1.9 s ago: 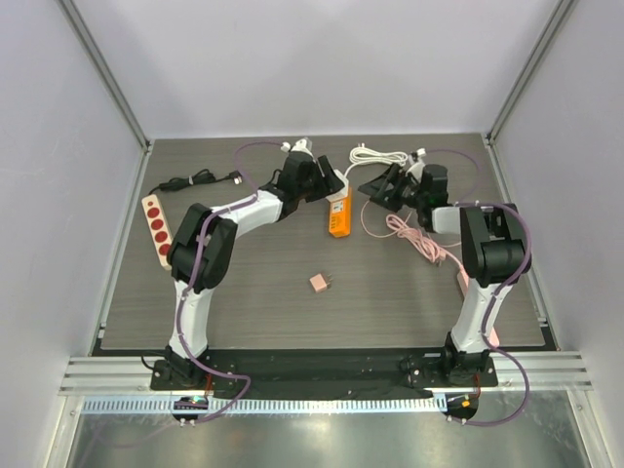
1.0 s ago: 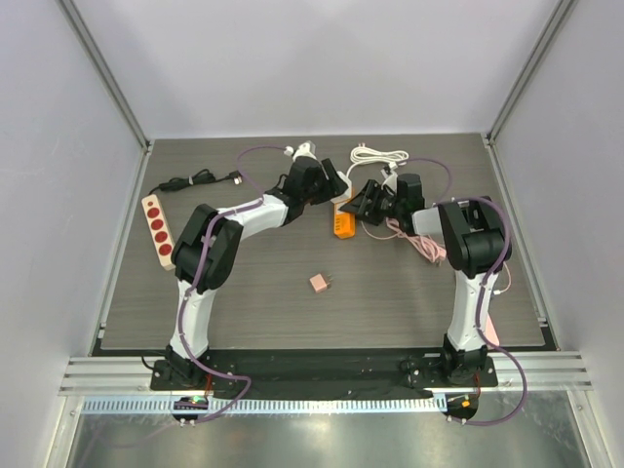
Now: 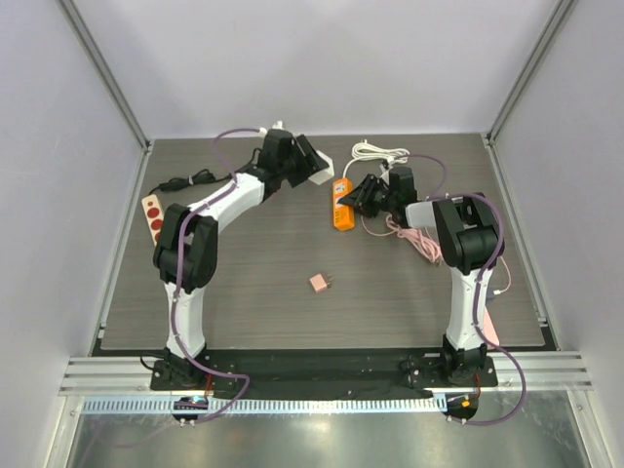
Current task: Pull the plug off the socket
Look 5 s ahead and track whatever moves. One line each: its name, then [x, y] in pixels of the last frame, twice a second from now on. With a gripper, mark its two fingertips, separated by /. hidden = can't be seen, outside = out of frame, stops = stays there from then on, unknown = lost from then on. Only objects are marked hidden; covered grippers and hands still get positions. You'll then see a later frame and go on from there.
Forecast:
white cube plug adapter: [319, 168] [302, 224] [298, 256] [305, 260] [306, 261] [299, 265] stops
robot's left gripper: [314, 175]/[329, 166] [293, 235]/[309, 229] [289, 264]/[302, 257] [303, 265]/[314, 256] [291, 270]/[308, 258] [260, 259]/[285, 247] [260, 237]/[285, 227] [288, 204]/[314, 200] [300, 220]/[324, 223] [299, 222]/[324, 228] [302, 224]/[327, 230]
robot's right gripper: [342, 202]/[348, 207] [344, 200]/[350, 205] [344, 200]/[349, 205] [344, 200]/[349, 205] [344, 200]/[349, 205] [344, 200]/[349, 205] [348, 194]/[365, 201] [359, 196]/[387, 200] [413, 204]/[445, 216] [480, 256]/[507, 284] [453, 270]/[476, 297]

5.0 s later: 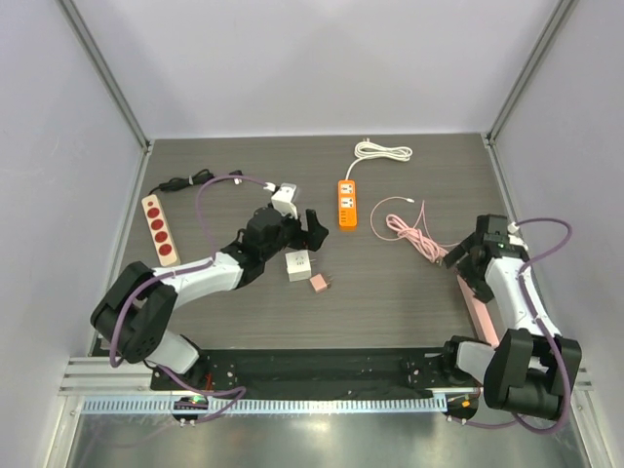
pink power strip: [478, 307] [478, 307] [478, 307] [443, 298] [428, 281] [425, 277] [423, 275] [418, 264] [417, 260] stops
blue-grey charger plug with pink cable: hidden [487, 295] hidden hidden hidden [439, 269] [438, 269] hidden hidden [432, 249] [432, 249]
robot's left gripper: [303, 224]/[327, 230] [305, 228]/[329, 234] [307, 227]/[330, 233] [308, 228]/[332, 234] [337, 237]/[358, 248] [401, 269]/[424, 289] [415, 284]/[426, 294] [406, 272]/[412, 274] [406, 266]/[412, 267] stops
robot's right gripper: [449, 268]/[473, 294] [430, 250]/[455, 274] [476, 270]/[494, 301] [430, 269]/[448, 298] [414, 245]/[436, 270] [451, 233]/[476, 261] [447, 243]/[475, 269] [431, 248]/[458, 268] [424, 251]/[445, 268] [425, 246]/[438, 261] [427, 243]/[439, 258]

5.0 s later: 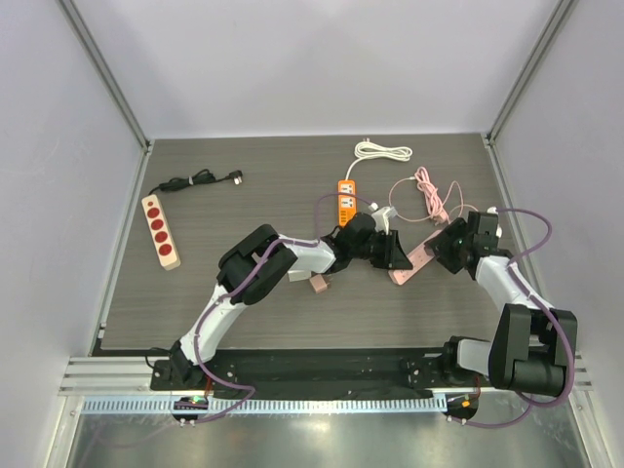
blue-grey charger plug with pink cable: [432, 249] [432, 249] [432, 249] [438, 255] [445, 261] [456, 246] [438, 202] [404, 228] hidden hidden [339, 304]
robot's left gripper: [405, 265]/[410, 266] [405, 265]/[410, 266] [405, 265]/[410, 266] [408, 269]/[413, 269] [408, 273]/[413, 274] [405, 262]/[410, 263] [392, 268]/[406, 275] [360, 248]/[373, 271] [286, 226]/[313, 238] [277, 224]/[305, 231] [278, 226]/[306, 233]
robot's right gripper: [427, 243]/[438, 258] [429, 244]/[436, 254] [430, 244]/[436, 253] [437, 250]/[442, 260] [444, 257]/[449, 267] [461, 242]/[467, 251] [437, 195]/[446, 202] [393, 231]/[402, 235] [326, 294]/[336, 294] [336, 309]/[346, 310] [333, 295]/[360, 298]

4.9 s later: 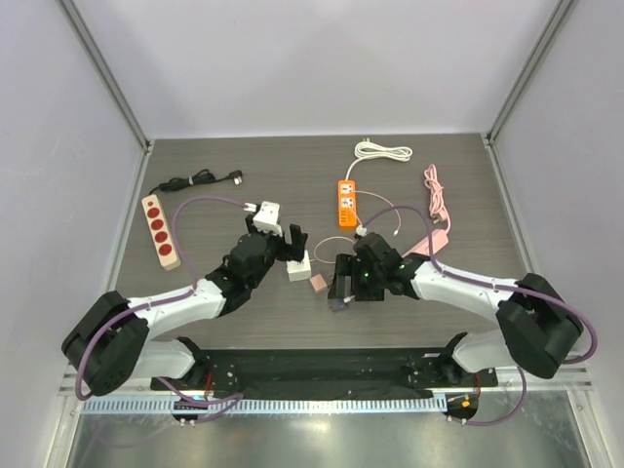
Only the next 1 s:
robot's left gripper: [278, 226]/[306, 233] [282, 227]/[311, 234] [273, 258]/[295, 262]
robot's right gripper: [330, 295]/[355, 298] [360, 284]/[392, 290] [360, 281]/[385, 287]

